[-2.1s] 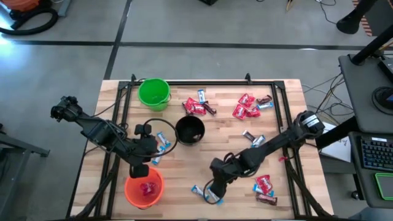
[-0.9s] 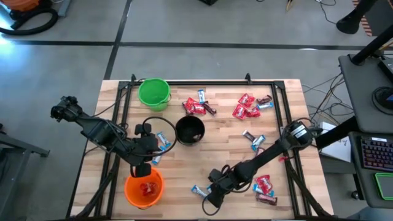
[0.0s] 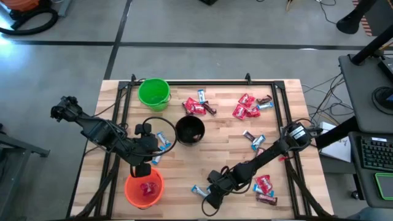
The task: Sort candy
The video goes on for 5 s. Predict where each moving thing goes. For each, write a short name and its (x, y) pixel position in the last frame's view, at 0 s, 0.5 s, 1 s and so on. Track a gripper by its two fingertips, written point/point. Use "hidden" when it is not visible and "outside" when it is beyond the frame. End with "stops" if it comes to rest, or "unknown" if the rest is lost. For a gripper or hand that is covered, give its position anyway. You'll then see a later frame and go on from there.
blue and white candy bar: (214, 195) (214, 195) (214, 195) (214, 195) (214, 195) (214, 194) (212, 191) (201, 183) (192, 176) (189, 170) (187, 170)
robot's left gripper: (161, 151)/(161, 154) (161, 151)/(161, 154) (161, 151)/(161, 154) (161, 151)/(161, 154) (161, 151)/(161, 154) (161, 151)/(161, 154) (162, 151)/(162, 154) (166, 154)/(166, 159) (175, 160)/(174, 167) (180, 164)/(179, 171) (181, 161)/(180, 168)
robot's right gripper: (213, 198)/(217, 193) (214, 197)/(218, 192) (214, 198)/(218, 193) (214, 197)/(218, 193) (216, 196)/(217, 195) (216, 196)/(217, 195) (215, 191)/(215, 191) (202, 185)/(202, 185) (193, 177)/(193, 177) (189, 172)/(189, 172) (188, 172)/(188, 172)

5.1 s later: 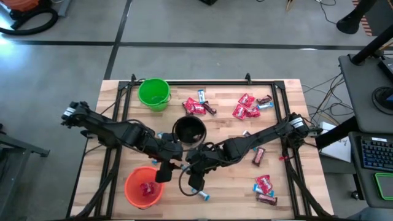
blue and white candy bar: (187, 170) (187, 171) (187, 171) (187, 171) (187, 171) (186, 171) (185, 170) (183, 163) (181, 148) (177, 128) (171, 111)
robot's left gripper: (181, 162)/(180, 168) (184, 167)/(182, 174) (185, 166)/(184, 171) (185, 167)/(185, 171) (185, 170)/(185, 170) (184, 171)/(184, 171) (184, 171)/(184, 171) (180, 161)/(180, 161) (178, 147)/(178, 147) (172, 126)/(172, 126) (166, 107)/(166, 107)
robot's right gripper: (188, 172)/(188, 172) (187, 172)/(187, 172) (186, 170)/(186, 170) (186, 169)/(186, 169) (185, 169)/(185, 169) (184, 170)/(184, 168) (184, 172)/(186, 165) (183, 167)/(185, 159) (186, 158)/(189, 150) (187, 148)/(190, 140) (188, 142)/(191, 135)

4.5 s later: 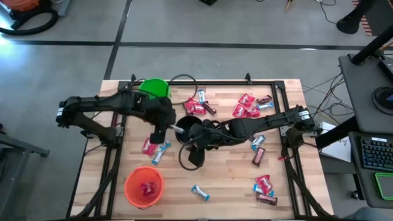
blue and white candy bar: (177, 128) (171, 111) (164, 95) (155, 85) (151, 86) (153, 91) (155, 97) (156, 100) (156, 100) hidden hidden
robot's left gripper: (172, 126)/(172, 126) (166, 107)/(166, 107) (159, 92)/(159, 92) (151, 83)/(151, 83) (147, 84)/(148, 85) (147, 84)/(148, 84) (147, 83)/(148, 85) (149, 85)/(150, 88) (156, 94)/(156, 94) (161, 104)/(161, 104) (164, 118)/(164, 118)
robot's right gripper: (187, 148)/(190, 140) (188, 142)/(191, 135) (192, 135)/(195, 127) (195, 132)/(198, 124) (195, 131)/(198, 123) (195, 131)/(198, 123) (195, 131)/(198, 123) (195, 131)/(198, 124) (196, 133)/(199, 125) (198, 142)/(201, 135) (199, 156)/(203, 148)

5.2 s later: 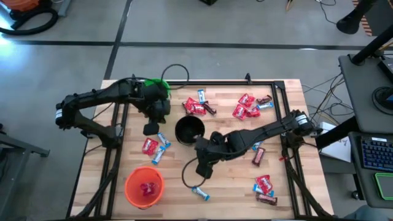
blue and white candy bar: (200, 192) (200, 192) (200, 192) (200, 192) (200, 192) (200, 192) hidden hidden hidden (191, 176) (187, 157)
robot's left gripper: (164, 123)/(164, 123) (164, 135)/(164, 135) (164, 138)/(164, 138) (168, 138)/(168, 138) (172, 138)/(172, 138) (172, 138)/(172, 138) (171, 138)/(171, 138) (171, 138)/(171, 138) (169, 138)/(169, 138) (168, 138)/(168, 138) (169, 131)/(169, 132)
robot's right gripper: (200, 161)/(203, 154) (199, 171)/(203, 163) (198, 186)/(202, 179) (202, 196)/(206, 189) (203, 199)/(206, 191) (200, 199)/(203, 191) (200, 198)/(203, 191) (201, 194)/(202, 193) (200, 193)/(201, 192) (194, 178)/(194, 178) (190, 158)/(190, 158)

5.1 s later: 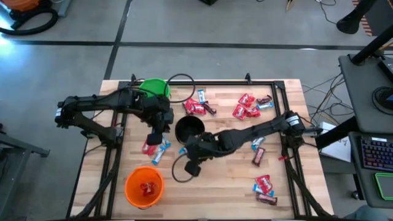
blue and white candy bar: (187, 153) (185, 142) (184, 132) (184, 129) (183, 129) (182, 127) (182, 127) (182, 126) (183, 126) (183, 125) (178, 115)
robot's left gripper: (169, 130)/(169, 131) (170, 126)/(169, 130) (177, 123)/(177, 129) (181, 122)/(180, 128) (182, 126)/(181, 131) (182, 127)/(181, 132) (184, 127)/(183, 131) (183, 129)/(183, 129) (183, 129)/(183, 129) (182, 126)/(182, 127) (177, 116)/(177, 117)
robot's right gripper: (189, 155)/(189, 155) (187, 144)/(188, 143) (188, 135)/(188, 135) (188, 133)/(188, 133) (186, 132)/(186, 131) (184, 128)/(184, 128) (185, 129)/(185, 129) (185, 129)/(185, 129) (185, 131)/(186, 126) (184, 133)/(187, 124) (192, 134)/(194, 125)

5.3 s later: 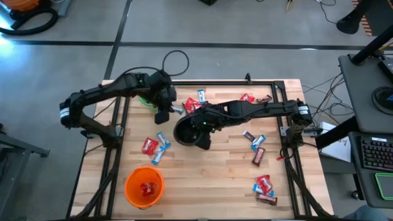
blue and white candy bar: (176, 109) (165, 95) (156, 86) (152, 85) (152, 85) hidden hidden hidden hidden hidden hidden
robot's left gripper: (173, 109)/(173, 110) (165, 94)/(165, 95) (152, 86)/(153, 87) (150, 87)/(151, 87) (148, 87)/(149, 89) (151, 90)/(153, 93) (164, 105)/(164, 106) (162, 111)/(162, 111) stops
robot's right gripper: (195, 134)/(198, 125) (200, 129)/(202, 120) (200, 127)/(202, 118) (200, 126)/(202, 117) (200, 126)/(202, 117) (203, 125)/(206, 116) (209, 123)/(215, 116) (219, 127)/(226, 121) (230, 133)/(237, 127) (240, 132)/(247, 127) (245, 136)/(253, 131)

